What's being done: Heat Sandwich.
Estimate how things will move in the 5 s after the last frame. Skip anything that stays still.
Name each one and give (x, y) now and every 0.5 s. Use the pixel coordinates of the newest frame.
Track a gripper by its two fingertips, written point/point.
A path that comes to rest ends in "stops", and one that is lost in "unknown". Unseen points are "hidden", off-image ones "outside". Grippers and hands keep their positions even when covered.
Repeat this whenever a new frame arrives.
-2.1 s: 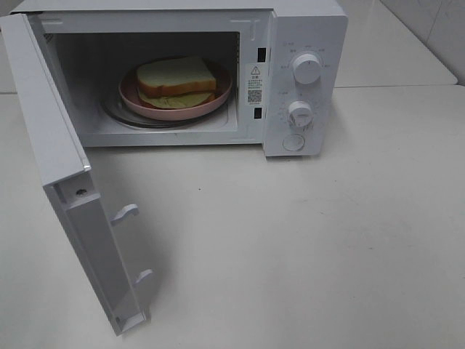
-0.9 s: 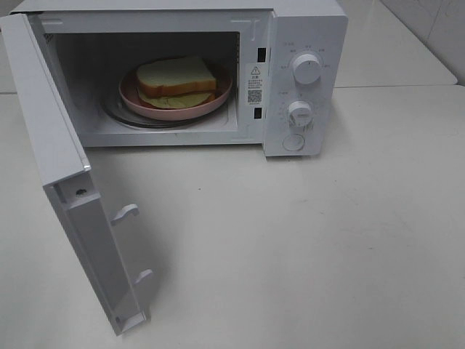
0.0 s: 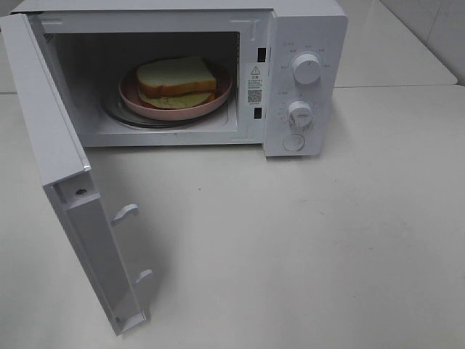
white microwave door: (69, 169) (69, 169) (69, 169) (80, 165) (91, 160) (102, 156) (117, 135) (133, 114) (148, 93) (148, 89) (148, 89)
left gripper: outside outside outside outside outside (44, 97)/(49, 105) (89, 85)/(95, 91) (134, 73)/(142, 76) (179, 60)/(189, 61) (197, 57)/(206, 58) (192, 54)/(201, 56)

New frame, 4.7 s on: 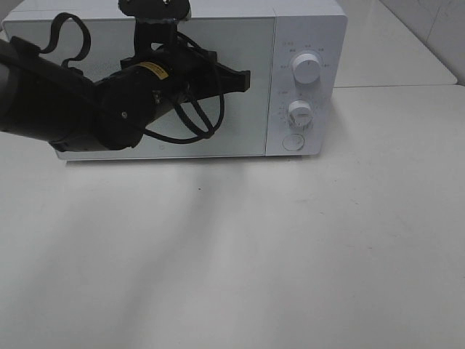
left gripper: (203, 57)/(213, 58) (185, 52)/(193, 55) (228, 120)/(235, 126) (157, 179)/(162, 186) (78, 185)/(81, 191) outside outside outside outside outside outside

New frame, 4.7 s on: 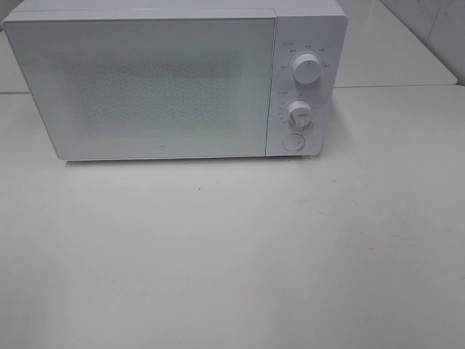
right gripper: outside outside outside outside (437, 74)/(441, 62) (394, 92)/(400, 81) (370, 113)/(378, 104) (324, 122)/(340, 119) (303, 121)/(328, 119) (288, 117)/(322, 116) (275, 114)/(317, 113)

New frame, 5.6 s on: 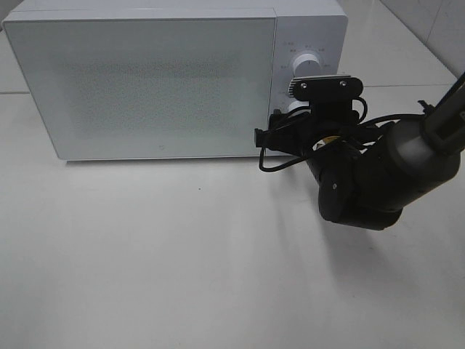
right gripper: (275, 116)/(317, 115) (272, 116)/(315, 114) (273, 115)/(315, 114) (280, 114)/(313, 114) (286, 111)/(312, 115) (291, 105)/(309, 121) (299, 101)/(302, 126) (304, 101)/(296, 126) (305, 101)/(296, 128) (306, 99)/(298, 139) (298, 107)/(305, 145)

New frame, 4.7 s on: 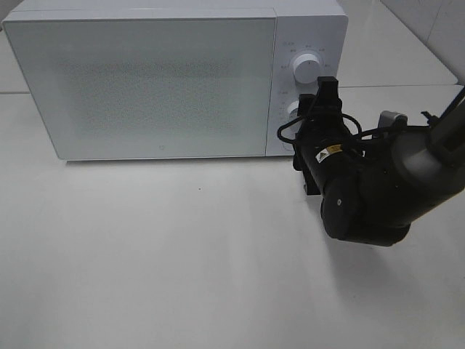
right gripper: (306, 98)/(299, 142) (294, 112)/(309, 146) (304, 140)/(325, 137) (344, 166)/(348, 152) (410, 182)/(406, 167) outside outside outside outside outside outside

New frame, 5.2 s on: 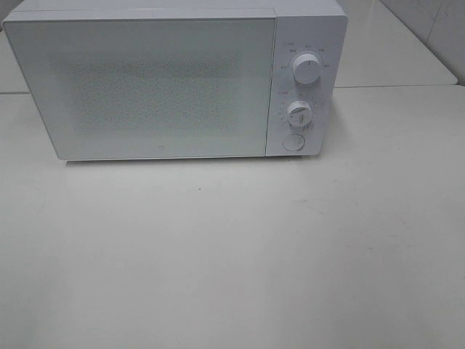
right gripper: outside outside (455, 77)/(461, 64) (424, 97)/(430, 86) (372, 131)/(378, 123) (325, 153)/(332, 150) (310, 149)/(316, 147) (320, 140)/(325, 137) (331, 139)/(335, 135) (328, 150)/(331, 145) (321, 157)/(323, 152)

